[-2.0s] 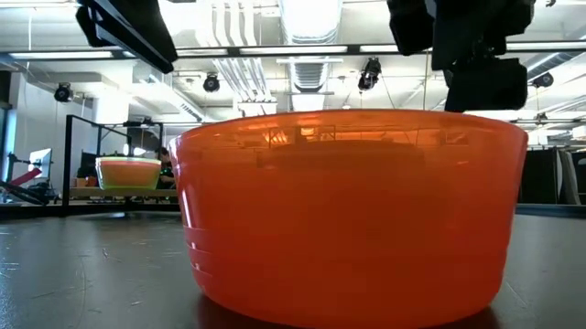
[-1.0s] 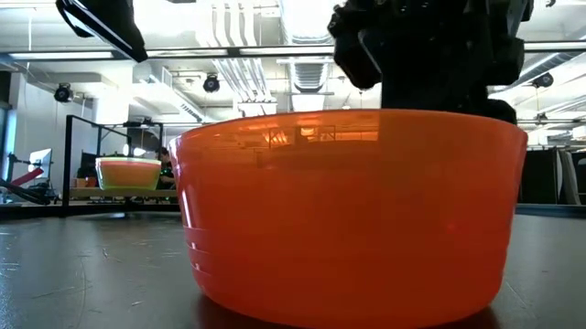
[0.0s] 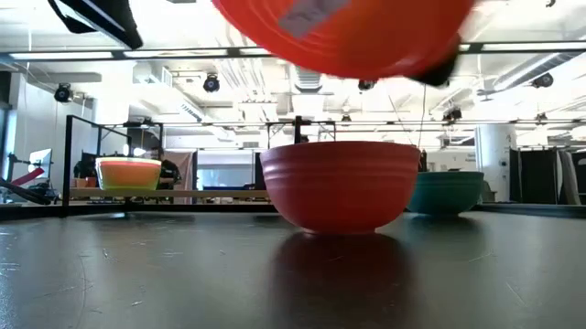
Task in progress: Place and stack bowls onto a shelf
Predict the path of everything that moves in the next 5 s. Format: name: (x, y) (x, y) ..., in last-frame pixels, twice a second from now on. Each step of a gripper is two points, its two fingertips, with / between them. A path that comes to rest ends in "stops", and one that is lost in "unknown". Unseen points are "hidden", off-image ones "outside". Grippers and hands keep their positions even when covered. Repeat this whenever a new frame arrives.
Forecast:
translucent orange bowl: (346, 7) (303, 43) (297, 57) (293, 44) (296, 56) (293, 57) (286, 53) (280, 49) (273, 48) (257, 59) (211, 79)
left gripper: (135, 49)/(142, 43) (201, 27)/(210, 16) (230, 8)/(241, 2) (239, 18)/(250, 9) (244, 14)/(255, 7) (249, 19)/(256, 14) (256, 27)/(256, 23) (262, 35)/(256, 32) (258, 37)/(254, 35) (246, 50)/(243, 47) (201, 70)/(199, 65)
right gripper: (407, 59)/(430, 82) (319, 37)/(330, 44) (313, 60)/(322, 61) (310, 46)/(320, 48) (315, 59)/(322, 60) (311, 60)/(318, 61) (305, 55)/(312, 56) (299, 51)/(306, 52) (292, 41)/(306, 44) (312, 26)/(328, 29) (357, 29)/(364, 31)

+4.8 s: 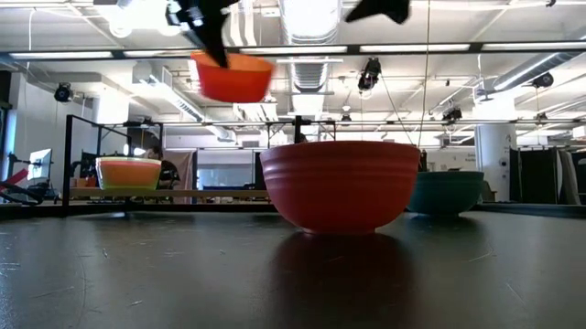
translucent orange bowl: (233, 77) (178, 83) (149, 107) (142, 138) (144, 153) (144, 149) (146, 145) (150, 148) (150, 152) stops
nested lime green and pink bowls: (128, 174) (128, 174) (128, 174) (131, 174) (140, 174) (144, 174) stops
left gripper: (226, 68)/(224, 63) (163, 74)/(162, 68) (130, 96)/(131, 91) (121, 126)/(126, 121) (122, 140)/(128, 137) (122, 136)/(128, 131) (124, 133)/(129, 128) (128, 137)/(133, 133) stops
right gripper: (345, 21)/(351, 19) (375, 41)/(383, 50) (392, 57)/(401, 69) (399, 64)/(406, 75) (401, 63)/(407, 76) stops

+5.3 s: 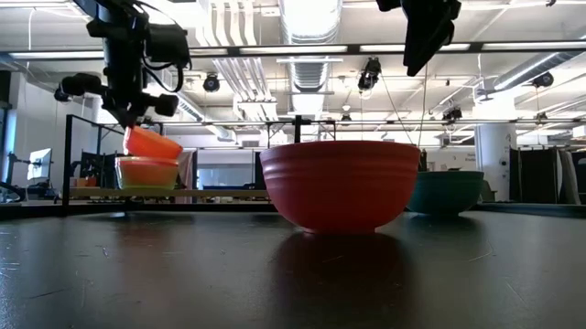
translucent orange bowl: (152, 146) (154, 150) (152, 164) (152, 166) stops
ribbed teal bowl: (441, 192) (441, 192) (441, 192) (441, 192) (441, 192) (441, 192) (441, 192) (441, 192) (441, 192) (444, 172) (436, 108)
left gripper: (127, 132)/(132, 129) (129, 136)/(134, 133) (121, 152)/(128, 148) (159, 124)/(167, 119) (198, 97)/(206, 90) (222, 70)/(230, 60) (224, 51)/(231, 36) (224, 45)/(231, 30) (223, 45)/(231, 29) (241, 49)/(247, 34) (237, 36)/(247, 18)
right gripper: (405, 64)/(410, 77) (405, 64)/(410, 77) (405, 64)/(410, 77) (421, 81)/(427, 91) (438, 98)/(443, 106) (446, 126)/(452, 131) (443, 163)/(443, 167) (444, 180)/(436, 184) (445, 186)/(439, 188) (440, 156)/(435, 158) (438, 62)/(439, 57)

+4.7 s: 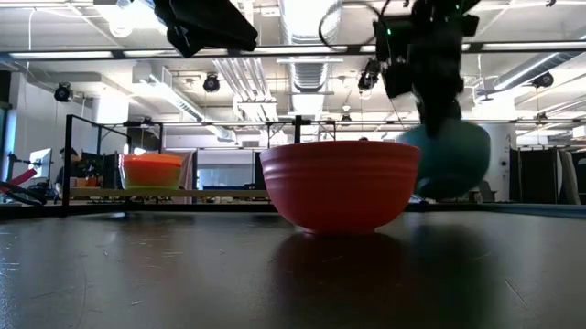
ribbed teal bowl: (440, 159) (433, 74) (440, 7) (450, 3) (398, 3) (374, 3) (355, 3) (348, 22) (325, 54) (286, 87) (247, 120)
left gripper: (253, 50)/(258, 35) (226, 27)/(240, 7) (253, 14)/(260, 2) outside outside outside outside (282, 38)/(293, 18) (279, 54)/(286, 37) (274, 81)/(276, 69) (269, 107)/(265, 101)
right gripper: (436, 136)/(431, 138) (439, 13)/(444, 4) outside outside outside outside outside outside outside outside (383, 46)/(406, 69)

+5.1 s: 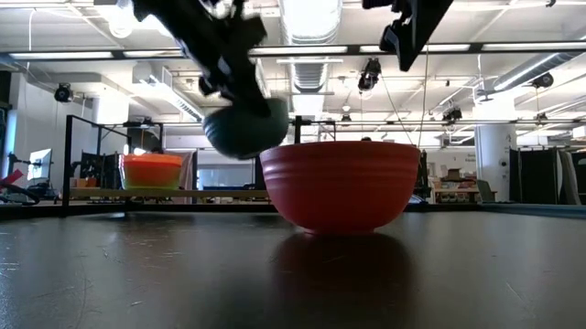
ribbed teal bowl: (245, 128) (234, 161) (234, 163) (239, 169) stops
ribbed red bowl: (340, 186) (340, 186) (340, 186) (340, 186) (340, 186) (340, 186) (340, 186) (342, 185) (344, 183) (366, 153) (355, 162)
left gripper: (269, 117)/(264, 111) (257, 156)/(254, 149) (255, 159)/(252, 152) (257, 159)/(261, 151) (274, 130)/(279, 122) (278, 111)/(283, 98) (272, 99)/(277, 84) (267, 102)/(274, 88) (262, 105)/(271, 92) (262, 108)/(271, 97) (266, 93)/(278, 89)
right gripper: (383, 49)/(405, 71) (382, 74)/(390, 92) (367, 75)/(380, 91) (374, 87)/(384, 107) (370, 100)/(381, 122) (372, 128)/(389, 149) (385, 158)/(403, 173) (386, 159)/(401, 170) (388, 160)/(398, 168) (391, 119)/(401, 125) (385, 137)/(394, 143)

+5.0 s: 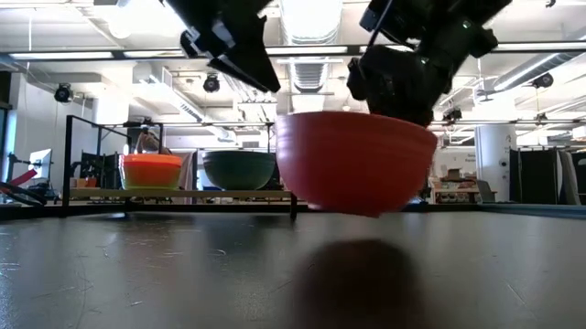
ribbed red bowl: (354, 163) (338, 104) (331, 86) (313, 69) (294, 59) (294, 60) (273, 66) (252, 71) (240, 84) (242, 110) (243, 135)
left gripper: (266, 92)/(278, 89) (275, 55)/(288, 53) (264, 32)/(279, 34) (276, 38)/(283, 27) (277, 45)/(269, 48) (277, 53)/(269, 52) (262, 57)/(254, 56) (247, 60)/(238, 61) (234, 73)/(228, 73) (224, 100)/(224, 98) (214, 127)/(221, 123)
right gripper: (385, 139)/(394, 144) (346, 82)/(356, 85) (344, 62)/(353, 59) (325, 45)/(334, 43) (303, 37)/(310, 37) (302, 37)/(309, 37) (340, 41)/(346, 48) (378, 45)/(383, 60) (412, 44)/(430, 71) (441, 37)/(489, 80) (470, 30)/(549, 90)

